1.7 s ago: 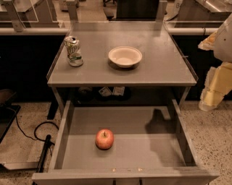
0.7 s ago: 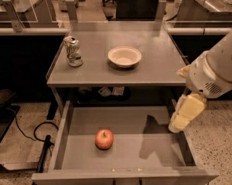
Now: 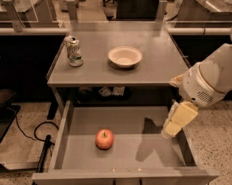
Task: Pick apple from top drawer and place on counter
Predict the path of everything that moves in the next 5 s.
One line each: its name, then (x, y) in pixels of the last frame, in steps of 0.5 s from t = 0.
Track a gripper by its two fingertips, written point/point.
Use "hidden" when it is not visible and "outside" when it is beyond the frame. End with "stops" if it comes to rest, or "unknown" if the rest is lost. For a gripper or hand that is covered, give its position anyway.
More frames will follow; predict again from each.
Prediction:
robot gripper: (165, 136)/(170, 83) (157, 143)/(165, 92) (151, 147)/(159, 98) (146, 148)/(156, 102) (141, 150)/(150, 104) (134, 152)/(143, 107) (132, 155)/(139, 110) (129, 158)/(136, 113) (127, 161)/(132, 116) (123, 162)/(128, 117) (119, 158)/(125, 115)

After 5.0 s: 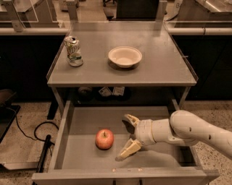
robot gripper: (119, 158)/(125, 115) (116, 159)/(124, 116) (111, 157)/(120, 114) (105, 155)/(115, 113) (103, 157)/(113, 116) (102, 158)/(112, 118) (100, 157)/(110, 115) (98, 156)/(108, 114) (98, 157)/(108, 115) (96, 155)/(106, 118) (96, 149)/(103, 122)

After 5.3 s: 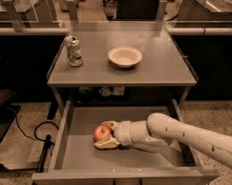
red apple: (103, 135) (103, 135) (105, 133) (111, 127) (125, 116) (138, 105) (142, 101) (149, 91) (161, 76) (163, 73) (168, 66)
robot gripper: (95, 145)/(101, 124) (96, 144)/(101, 124) (97, 142)/(103, 122) (102, 136)/(110, 116) (114, 125)/(124, 105) (127, 113)/(138, 94) (131, 109)/(142, 90) (136, 98)/(150, 81) (148, 83)/(163, 66) (149, 80)/(165, 64) (154, 72)/(170, 57)

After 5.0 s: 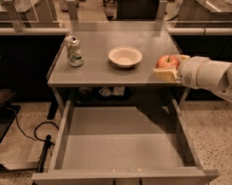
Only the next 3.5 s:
red apple: (168, 66) (169, 65) (171, 65) (172, 59) (172, 59) (171, 61) (170, 63) (170, 63)
robot gripper: (154, 72)/(170, 57) (156, 71)/(172, 57) (158, 70)/(173, 58) (160, 64)/(174, 52) (160, 64)/(174, 52) (159, 65)/(173, 54) (159, 67)/(173, 56) (159, 67)/(173, 56)

